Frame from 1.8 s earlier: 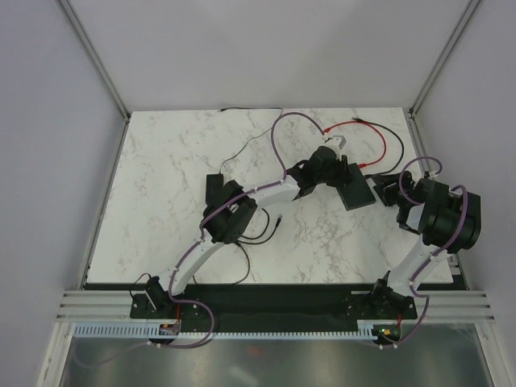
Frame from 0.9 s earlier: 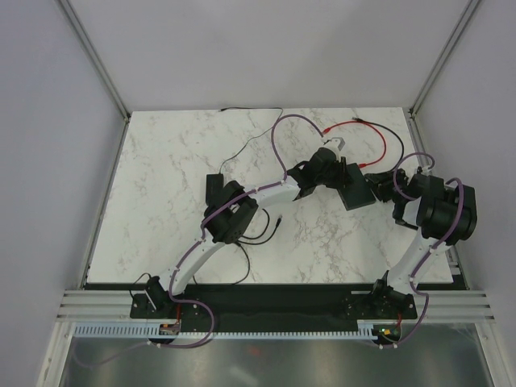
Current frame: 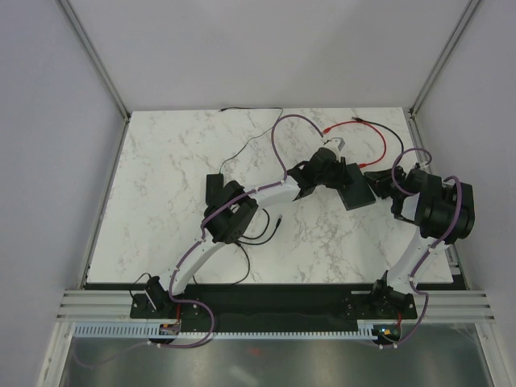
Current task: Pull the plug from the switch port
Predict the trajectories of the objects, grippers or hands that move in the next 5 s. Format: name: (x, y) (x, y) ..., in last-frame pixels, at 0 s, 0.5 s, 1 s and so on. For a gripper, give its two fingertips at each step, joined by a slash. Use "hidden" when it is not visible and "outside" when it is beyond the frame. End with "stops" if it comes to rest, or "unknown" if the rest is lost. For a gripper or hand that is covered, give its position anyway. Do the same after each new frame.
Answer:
black ethernet cable: (382, 146) (382, 146) (382, 146) (383, 146) (387, 148) (392, 150) (408, 152) (407, 145) (384, 127) (320, 117) (284, 143)
robot's left gripper: (348, 181)/(351, 182) (348, 181)/(351, 182) (345, 184)/(347, 184) (345, 185)/(346, 185) (345, 186)/(346, 186) (345, 186)/(346, 186) (345, 186)/(346, 186) (328, 191)/(330, 192) (315, 183)/(318, 183) (283, 172)/(285, 172) (266, 165)/(267, 165)
robot's right gripper: (365, 174)/(367, 179) (366, 176)/(366, 178) (366, 176)/(367, 178) (368, 177)/(368, 179) (370, 179)/(370, 181) (376, 180)/(376, 181) (397, 170)/(397, 171) (391, 158)/(391, 159) (368, 131)/(368, 131) (317, 138)/(317, 139) (288, 164)/(288, 165)

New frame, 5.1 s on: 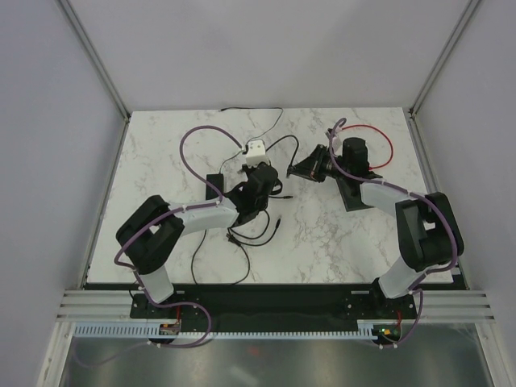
black ethernet cable: (274, 151) (273, 162) stops
robot's left gripper: (266, 165)/(267, 165) (271, 166)/(273, 165) (290, 164)/(293, 164) (336, 173)/(339, 174) (350, 184)/(352, 185) (349, 187)/(352, 188) stops
robot's right gripper: (290, 171)/(291, 171) (301, 192)/(303, 193) (312, 177)/(323, 180) (362, 161)/(372, 168) (372, 174)/(376, 185) (372, 171)/(374, 180) (365, 170)/(367, 176) (367, 168)/(368, 173) (366, 167)/(367, 172) (364, 167)/(365, 168) (366, 166)/(366, 167)

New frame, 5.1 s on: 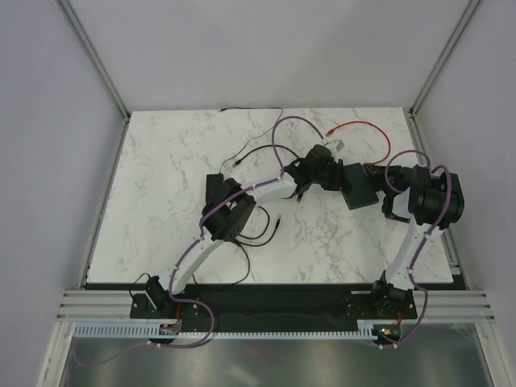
red ethernet cable: (363, 141) (380, 135) (384, 123) (329, 101) (271, 128) (273, 148) (272, 156) stops
robot's left gripper: (349, 188)/(350, 188) (348, 188)/(350, 188) (339, 191)/(341, 191) (290, 169)/(293, 169) (245, 162)/(249, 162) (242, 160)/(246, 159) (244, 160)/(249, 159) (247, 160)/(251, 159) (259, 163)/(263, 162) (332, 174)/(336, 175) (347, 197)/(349, 197)
robot's right gripper: (367, 166)/(367, 167) (376, 162)/(376, 163) (389, 138)/(389, 138) (348, 125)/(348, 125) (291, 142)/(291, 142) (287, 162)/(288, 162) (291, 175)/(291, 175) (287, 172)/(295, 182) (300, 147)/(314, 155) (362, 157)/(382, 168) (366, 173)/(385, 184)

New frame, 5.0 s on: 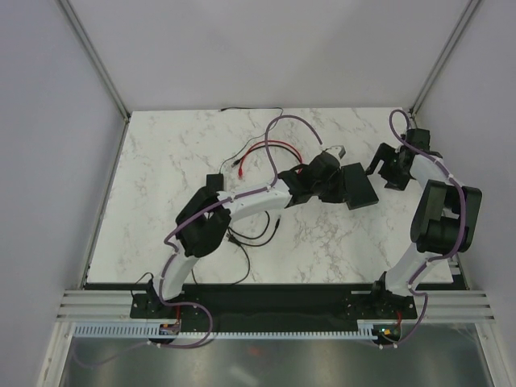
black network switch: (356, 186) (356, 186) (356, 186) (356, 189) (359, 196) (357, 197) (356, 201) (356, 201) (356, 201) (356, 200) (361, 196)
robot's left gripper: (346, 198)/(349, 198) (336, 192)/(339, 192) (335, 189)/(344, 187) (340, 191)/(348, 189) (342, 192)/(349, 189) (342, 188)/(349, 186) (333, 187)/(342, 184) (314, 196)/(327, 194) (329, 211)/(340, 206) (332, 214)/(341, 209) (340, 204)/(348, 200)
robot's right gripper: (365, 174)/(385, 185) (361, 179)/(376, 190) (361, 179)/(375, 190) (361, 185)/(374, 196) (356, 204)/(366, 213) (351, 207)/(357, 215) (346, 212)/(354, 222) (357, 201)/(371, 213) (358, 204)/(370, 215) (357, 206)/(367, 217) (356, 207)/(362, 215)

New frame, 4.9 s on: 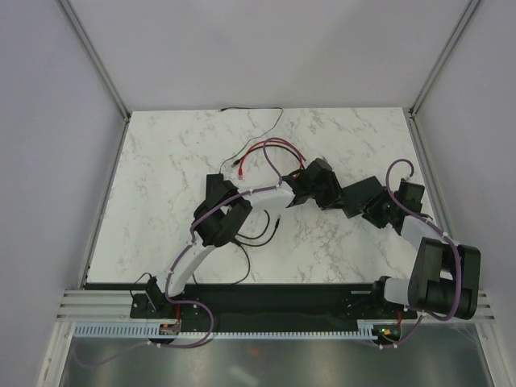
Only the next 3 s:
black network switch: (361, 197) (362, 191) (363, 184) (362, 177) stops
robot's left gripper: (340, 205)/(348, 201) (336, 187)/(343, 183) (339, 186)/(346, 182) (329, 176)/(337, 172) (310, 172)/(319, 170) (259, 206)/(271, 203) (225, 234)/(236, 230)
robot's right gripper: (356, 207)/(363, 214) (355, 200)/(361, 207) (356, 192)/(362, 199) (355, 183)/(360, 190) (356, 181)/(363, 191) (338, 192)/(353, 199) (329, 213)/(348, 222)

